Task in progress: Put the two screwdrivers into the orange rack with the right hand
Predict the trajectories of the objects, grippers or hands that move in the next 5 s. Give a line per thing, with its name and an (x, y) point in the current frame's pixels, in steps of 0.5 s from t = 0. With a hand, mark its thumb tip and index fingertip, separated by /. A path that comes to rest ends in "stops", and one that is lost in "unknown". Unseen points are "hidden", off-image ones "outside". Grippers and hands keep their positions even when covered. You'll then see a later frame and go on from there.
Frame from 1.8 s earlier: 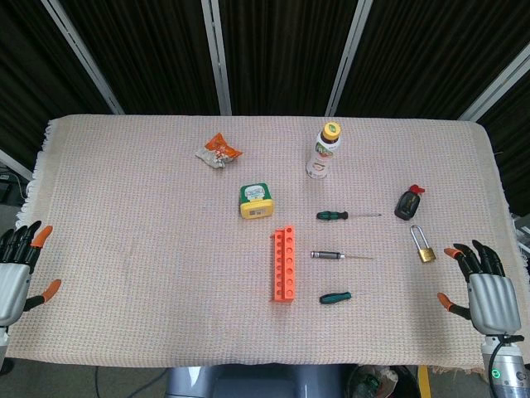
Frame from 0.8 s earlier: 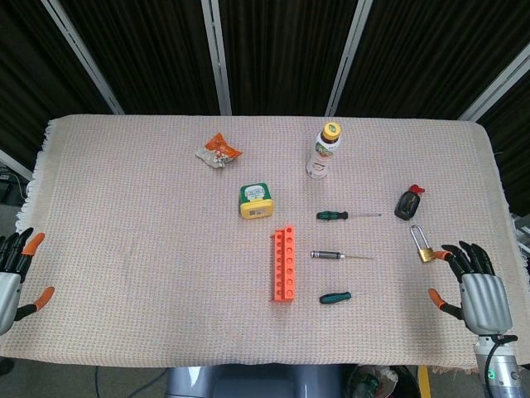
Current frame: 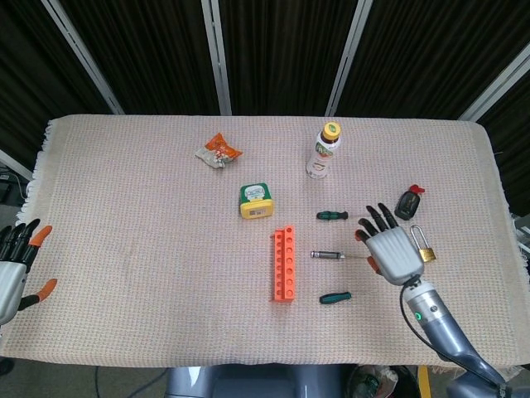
silver and black screwdriver: (340, 255) (340, 255) (340, 255) (340, 255) (340, 255) (340, 255) (340, 256) (337, 249) (324, 248) (315, 247) (311, 252)
left robot hand: (55, 280)/(51, 226) (54, 280)/(48, 226) (52, 279)/(47, 226) (51, 279)/(46, 226) (50, 278)/(45, 225) (50, 277)/(44, 225) (48, 278)/(42, 225) (50, 277)/(44, 225) (65, 283)/(64, 231) (75, 285)/(78, 233) (73, 277)/(74, 225)
right robot hand: (369, 259)/(357, 238) (333, 258)/(323, 242) (321, 258)/(312, 246) (321, 260)/(314, 249) (322, 263)/(315, 252) (321, 264)/(315, 255) (320, 264)/(314, 255) (320, 262)/(315, 253) (317, 256)/(312, 246) (315, 250)/(311, 240) (312, 253)/(307, 241)

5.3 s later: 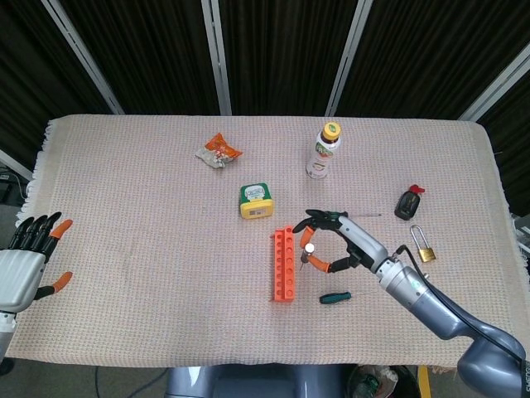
silver and black screwdriver: (306, 256) (296, 270) (294, 269) (294, 271) (292, 274) (291, 279) stops
left robot hand: (70, 273)/(71, 221) (73, 275)/(74, 223) (75, 283)/(78, 231) (75, 282)/(77, 230) (76, 281)/(78, 229) (77, 280)/(79, 228) (77, 280)/(79, 228) (76, 280)/(78, 227) (76, 280)/(78, 227) (75, 278)/(76, 226) (74, 278)/(73, 225)
right robot hand: (308, 257)/(302, 245) (299, 273)/(293, 261) (298, 272)/(291, 261) (297, 274)/(291, 262) (294, 278)/(289, 267) (292, 283)/(287, 272) (290, 284)/(285, 274) (289, 284)/(283, 274) (289, 288)/(282, 268) (299, 285)/(287, 234) (331, 246)/(323, 215)

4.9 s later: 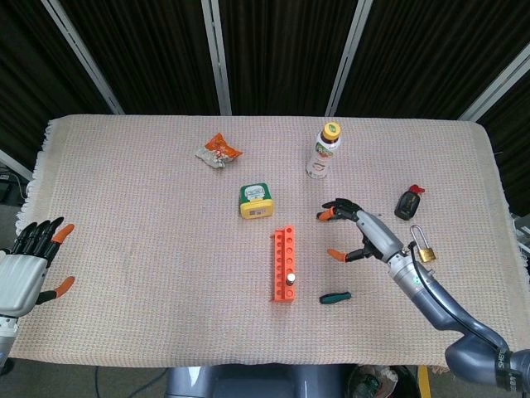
green and black screwdriver: (345, 216) (345, 216) (345, 216) (345, 216) (345, 216) (345, 218) (347, 221) (349, 221) (347, 221) (336, 217) (323, 226)
left robot hand: (74, 278)/(73, 225) (75, 281)/(76, 227) (72, 282)/(72, 229) (71, 283)/(71, 230) (71, 283)/(71, 230) (73, 282)/(73, 230) (72, 283)/(72, 230) (71, 282)/(71, 230) (75, 284)/(75, 231) (81, 284)/(84, 232) (81, 284)/(84, 232)
right robot hand: (328, 250)/(320, 218) (342, 227)/(335, 205) (337, 219)/(327, 197) (333, 220)/(325, 201) (330, 221)/(323, 209) (330, 225)/(325, 215) (333, 227)/(327, 216) (338, 226)/(333, 215) (343, 225)/(341, 212) (335, 221)/(340, 204) (323, 230)/(322, 213)

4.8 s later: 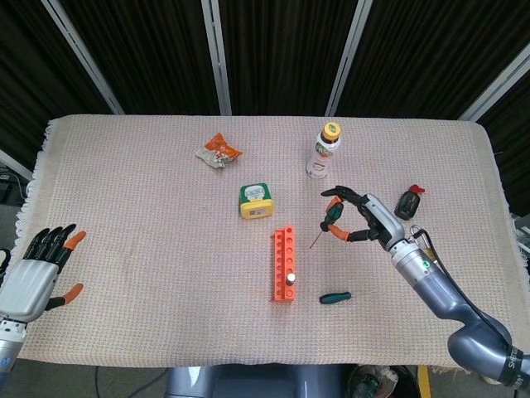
green and black screwdriver: (329, 222) (315, 231) (307, 231) (306, 229) (308, 228) (305, 233) (297, 244) (288, 252) (286, 248) stops
left robot hand: (82, 284)/(85, 232) (79, 284)/(82, 231) (77, 284)/(79, 232) (76, 284)/(78, 232) (78, 284)/(78, 232) (77, 284)/(78, 232) (78, 284)/(80, 232) (79, 284)/(80, 232) (77, 286)/(78, 234) stops
right robot hand: (329, 226)/(328, 209) (316, 235)/(314, 219) (309, 235)/(306, 220) (307, 233)/(304, 218) (309, 234)/(307, 219) (306, 239)/(303, 224) (297, 250)/(293, 235) (287, 257)/(281, 242) (285, 253)/(280, 237) stops

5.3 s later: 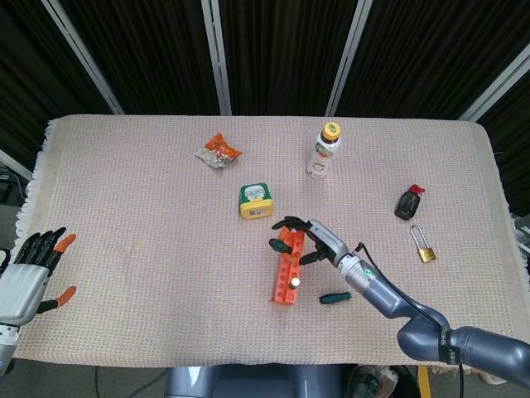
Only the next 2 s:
left robot hand: (75, 288)/(75, 235) (76, 288)/(76, 235) (74, 286)/(73, 233) (68, 283)/(64, 231) (62, 283)/(55, 231)
right robot hand: (282, 255)/(280, 239) (284, 250)/(273, 222) (303, 238)/(292, 212) (359, 233)/(352, 203) (409, 241)/(406, 203)

